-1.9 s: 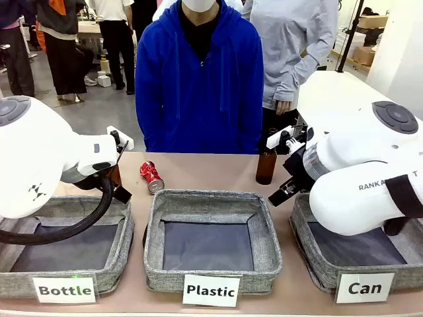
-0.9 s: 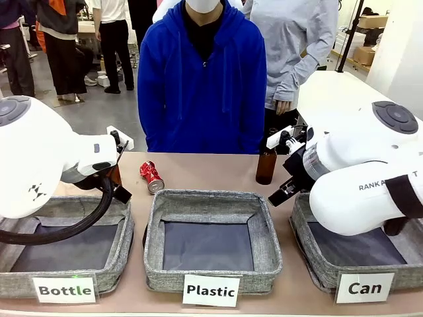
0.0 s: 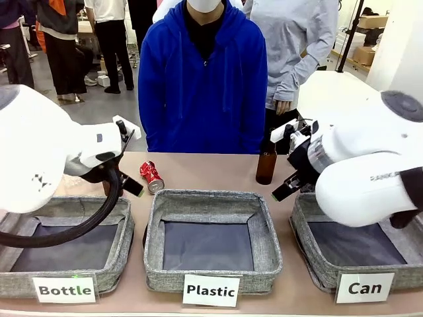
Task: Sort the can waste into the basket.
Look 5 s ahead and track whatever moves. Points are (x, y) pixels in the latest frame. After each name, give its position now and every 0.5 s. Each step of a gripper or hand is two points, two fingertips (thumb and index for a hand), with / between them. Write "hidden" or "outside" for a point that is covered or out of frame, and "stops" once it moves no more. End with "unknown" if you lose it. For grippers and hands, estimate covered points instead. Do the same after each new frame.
large clear plastic bottle: hidden (327, 166) (327, 166) (327, 166) (327, 166) (327, 166) (326, 164) (293, 116) (243, 137) (202, 230) (210, 239)
hand on the right: outside outside outside outside (284, 154)/(295, 151) (301, 148)/(318, 146) (303, 155)/(321, 150) (267, 115)/(283, 114) (224, 121)/(235, 129) (199, 180)/(198, 199) (193, 148)/(194, 158)
robot's left gripper: (143, 192)/(119, 179) (121, 174)/(102, 172) outside outside outside outside (48, 122)/(29, 139) (128, 146)/(100, 150) (130, 146)/(101, 150) (40, 152)/(33, 160) outside
robot's right gripper: (295, 180)/(273, 195) (328, 173)/(304, 175) (417, 171)/(406, 149) outside outside stops

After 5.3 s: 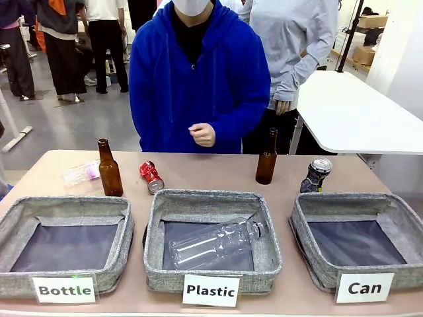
brown glass bottle: (266, 160) (266, 160) (266, 160) (266, 160) (266, 160) (266, 160) (226, 134) (182, 124) (139, 159) (95, 219) (90, 236)
hand on the left: outside outside outside outside outside (186, 139)/(181, 145) (198, 135)/(197, 143) (182, 125)/(177, 140) (146, 154)/(129, 168) (113, 211)/(88, 215) (156, 167)/(145, 173)
hand on the right: (190, 129)/(191, 133) outside outside outside outside (254, 168)/(263, 171) (218, 139)/(224, 147) (207, 131)/(205, 137) (212, 132)/(210, 137) (211, 131)/(209, 137) (209, 136)/(208, 144)
robot's left gripper: outside (112, 166)/(80, 171) (140, 167)/(105, 166) (147, 168)/(112, 169) (157, 164)/(122, 169) (173, 160)/(141, 165) (155, 146)/(124, 155) (133, 141)/(102, 155) (32, 122)/outside outside outside

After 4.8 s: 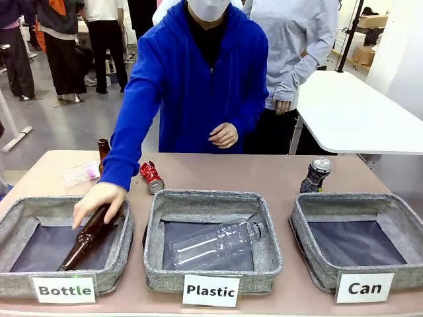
small plastic bottle with pink label: (87, 172) (87, 172) (87, 172) (87, 172) (87, 172) (87, 172) (87, 172) (86, 156) (84, 136) (134, 112) (197, 198)
hand on the left: (106, 221)/(82, 221) (194, 129)/(193, 137) (211, 113)/(216, 118) (208, 112)/(214, 118) (205, 110)/(211, 117) (209, 111)/(215, 118) (140, 131)/(134, 136) (112, 136)/(96, 134) (98, 137)/(73, 127) (151, 117)/(127, 114) (213, 192)/(215, 200)
robot's left gripper: outside (7, 105)/outside (125, 141)/(86, 155) (167, 151)/(133, 154) (168, 147)/(133, 150) (179, 136)/(148, 135) (173, 151)/(146, 148) (149, 92)/(123, 98) outside outside outside

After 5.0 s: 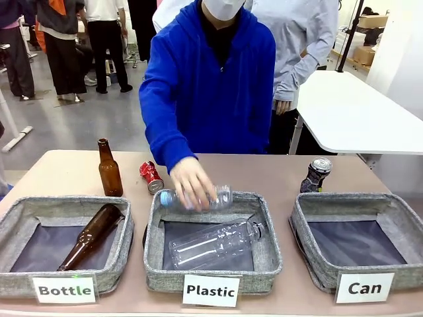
small plastic bottle with pink label: (197, 198) (202, 228) (203, 225) stops
brown glass bottle: (110, 171) (110, 171) (110, 171) (110, 171) (110, 171) (110, 171) (110, 171) (110, 171) (106, 164) (102, 158) (88, 182)
hand on the left: (213, 192)/(215, 200) (210, 219)/(214, 230) (202, 162)/(202, 170) (199, 133)/(197, 139) (199, 123)/(198, 128) (199, 114)/(199, 118) (204, 115)/(202, 119) outside outside (115, 163)/(94, 166) (100, 178)/(82, 180)
robot's left gripper: outside outside (52, 110)/(31, 138) (125, 133)/(91, 141) (148, 137)/(113, 139) (178, 139)/(145, 140) (190, 164)/(158, 164) (177, 169)/(145, 168) (178, 137)/(149, 135) (119, 85)/(122, 95) (16, 51)/(29, 92)

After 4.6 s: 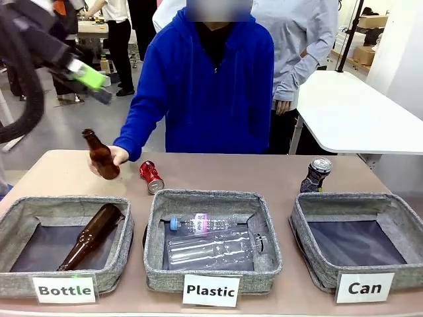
brown glass bottle: (102, 157) (84, 188) (66, 220) (56, 239) stops
hand on the left: (115, 163)/(94, 166) (96, 181)/(78, 183) (78, 199)/(62, 200) (67, 210)/(53, 211) outside outside outside outside outside outside outside
robot's left gripper: (105, 85)/(114, 98) outside outside outside outside (104, 131)/(84, 160) (151, 152)/(124, 160) (161, 163)/(133, 169) (157, 162)/(128, 169) (162, 163)/(133, 169) (161, 165)/(134, 173)

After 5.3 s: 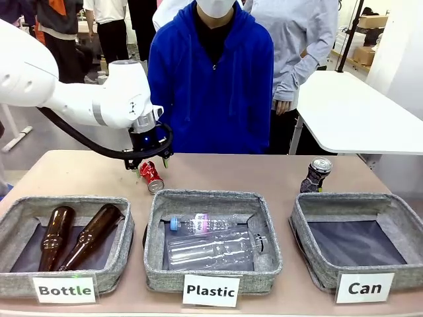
crushed red can: (152, 178) (152, 178) (154, 176) (155, 172) (144, 170) (123, 193) (117, 204) (119, 206) (214, 164) (306, 160) (344, 176)
robot's left gripper: (166, 168)/(140, 176) (161, 182)/(148, 186) (156, 182)/(154, 183) (155, 181)/(154, 181) (148, 171)/(148, 171) (134, 191)/(134, 191) (122, 237)/(122, 237) (126, 229)/(126, 229) (230, 167)/(230, 167) (318, 177)/(318, 177) (354, 193)/(354, 193)

